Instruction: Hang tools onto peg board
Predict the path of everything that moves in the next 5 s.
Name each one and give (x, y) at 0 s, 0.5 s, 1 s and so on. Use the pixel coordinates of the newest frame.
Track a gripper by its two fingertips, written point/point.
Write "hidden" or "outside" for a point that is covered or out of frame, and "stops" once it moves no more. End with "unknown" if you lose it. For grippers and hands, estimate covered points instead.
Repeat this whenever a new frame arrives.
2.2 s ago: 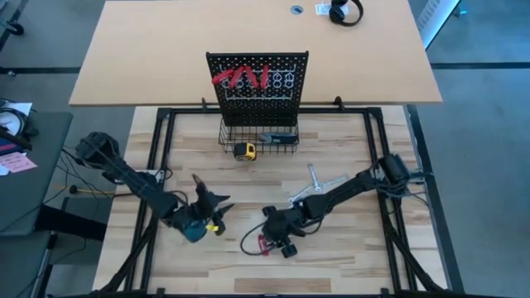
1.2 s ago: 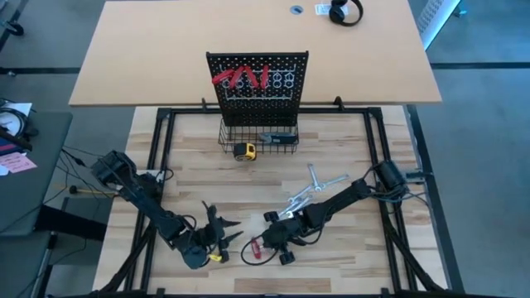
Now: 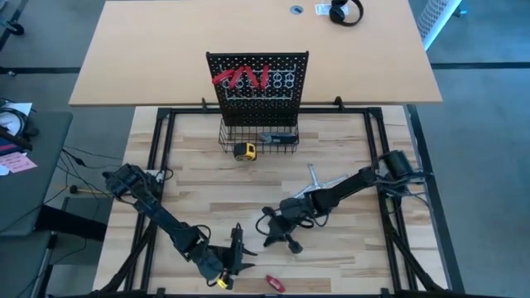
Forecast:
red ring-shaped tool: (275, 284) (275, 284) (268, 276) (268, 264) (267, 254) (267, 253) (266, 252) (265, 250) (264, 248) (263, 245) (263, 243)
robot's left gripper: (257, 256)/(256, 264) (257, 254)/(256, 262) (258, 252)/(257, 260) (259, 258)/(257, 265) (262, 254)/(260, 265) (262, 238)/(260, 252) (267, 241)/(264, 255) (267, 241)/(266, 253) (266, 244)/(266, 247) (265, 242)/(265, 245) (265, 240)/(265, 243)
robot's right gripper: (265, 249)/(265, 249) (282, 278)/(276, 270) (278, 265)/(278, 264) (275, 246)/(275, 246) (275, 251)/(275, 251) (274, 251)/(274, 251) (274, 251)/(274, 251) (271, 248)/(271, 248) (270, 243)/(269, 239) (273, 247)/(270, 235) (272, 247)/(268, 230)

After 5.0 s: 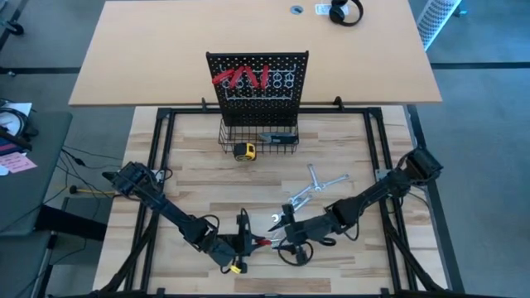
red ring-shaped tool: (263, 243) (263, 241) (266, 236) (271, 224) (288, 162) (280, 90) (282, 55) (277, 59) (278, 68) (278, 77) (277, 77)
robot's left gripper: (265, 240)/(265, 243) (265, 239)/(265, 242) (265, 240)/(265, 244) (256, 236)/(257, 245) (253, 236)/(254, 246) stops
robot's right gripper: (272, 247)/(268, 230) (265, 249)/(262, 237) (265, 242)/(265, 239) (270, 232)/(270, 229) (293, 173)/(295, 169) (286, 90)/(288, 87) (285, 60)/(287, 57) (281, 62)/(283, 60) (277, 74)/(279, 70) (280, 77)/(287, 66) (303, 122)/(306, 109)

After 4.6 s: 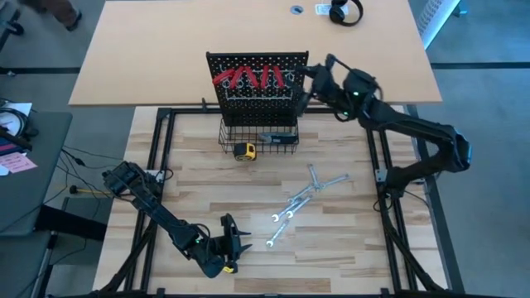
silver wrench: (277, 233) (277, 233) (277, 233) (277, 233) (276, 233) (272, 230) (269, 227) (266, 226) (264, 227) (248, 223) (244, 223)
robot's left gripper: (251, 235)/(252, 244) (251, 235)/(252, 245) (258, 233)/(259, 242) (278, 231)/(281, 240) (269, 235)/(270, 238) (262, 229)/(262, 229) (254, 229)/(255, 231) (263, 220)/(267, 230) (262, 225)/(262, 226) (248, 219)/(248, 219) (248, 219)/(248, 219)
robot's right gripper: (284, 77)/(291, 66) (305, 148)/(305, 136) (316, 235)/(314, 227) (317, 239)/(317, 231) (320, 240)/(321, 232) (323, 236)/(325, 228) (321, 234)/(323, 226) (320, 232)/(321, 224) (318, 231)/(320, 223) (309, 236)/(310, 228) (290, 231)/(290, 222)

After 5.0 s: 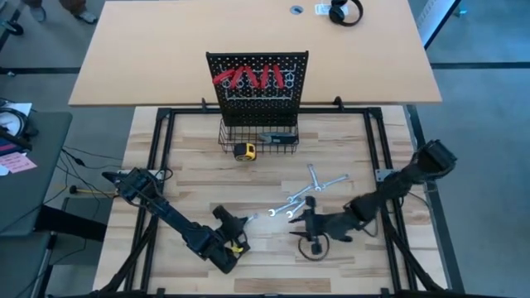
silver wrench: (244, 223) (235, 228) (238, 229) (240, 229) (242, 228) (243, 231) (243, 232) (242, 232) (241, 233) (239, 234) (236, 236)
robot's left gripper: (248, 219)/(248, 219) (242, 229)/(242, 229) (242, 231)/(242, 231) (246, 229)/(248, 234) (242, 223)/(247, 233) (243, 222)/(248, 232) (243, 225)/(247, 235) (243, 229)/(245, 233) (245, 229)/(247, 233) (240, 228)/(243, 236) (232, 233)/(234, 238)
robot's right gripper: (290, 231)/(290, 222) (259, 226)/(257, 213) (255, 220)/(254, 214) (258, 221)/(258, 221) (258, 223)/(257, 221) (263, 238)/(261, 228) (263, 235)/(261, 229) (254, 236)/(252, 228) (250, 231)/(250, 230) stops

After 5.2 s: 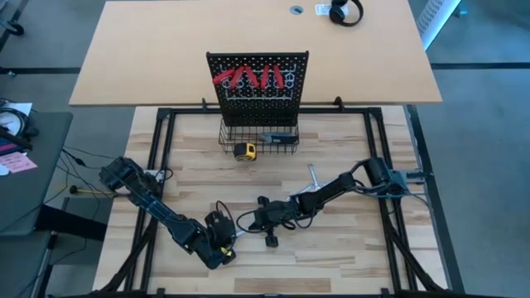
silver wrench: (235, 237) (232, 237) (224, 224) (236, 176) (233, 147) (230, 129) (226, 126) (225, 117) (226, 117) (227, 116) (231, 113)
robot's left gripper: (228, 236)/(229, 238) (228, 237)/(228, 238) (230, 223)/(230, 224) (234, 175)/(235, 175) (220, 129)/(221, 129) (227, 132)/(228, 132) (225, 132)/(226, 132) (225, 122)/(226, 122) (225, 122)/(226, 122) (226, 121)/(229, 122) (229, 118)/(235, 122)
robot's right gripper: (253, 228)/(253, 228) (257, 228)/(256, 224) (271, 226)/(271, 221) (277, 240)/(277, 236) (276, 238)/(276, 233) stops

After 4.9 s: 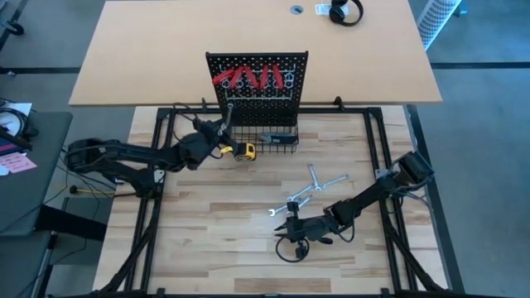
silver wrench: (300, 206) (300, 206) (300, 206) (299, 206) (296, 211) (289, 222) (286, 234) (285, 247) (284, 259) (279, 256) (274, 246)
silver wrench: (284, 208) (284, 208) (284, 208) (284, 208) (282, 206) (277, 201) stops
robot's left gripper: (228, 118)/(233, 122) (223, 140)/(228, 146) (226, 189)/(228, 193) (237, 202)/(239, 205) (239, 203)/(241, 207) (248, 209)/(249, 213) (271, 235)/(271, 240) (272, 236)/(272, 242) (268, 233)/(267, 239) (258, 226)/(258, 231) (240, 220)/(242, 225)
robot's right gripper: (275, 235)/(274, 230) (284, 235)/(283, 230) (297, 211)/(296, 205) (305, 211)/(303, 198) (304, 207)/(303, 201) (298, 215)/(298, 213) (286, 229)/(285, 228) (290, 275)/(286, 269) (293, 273)/(283, 267) (279, 258)/(278, 256) (266, 244)/(266, 243)

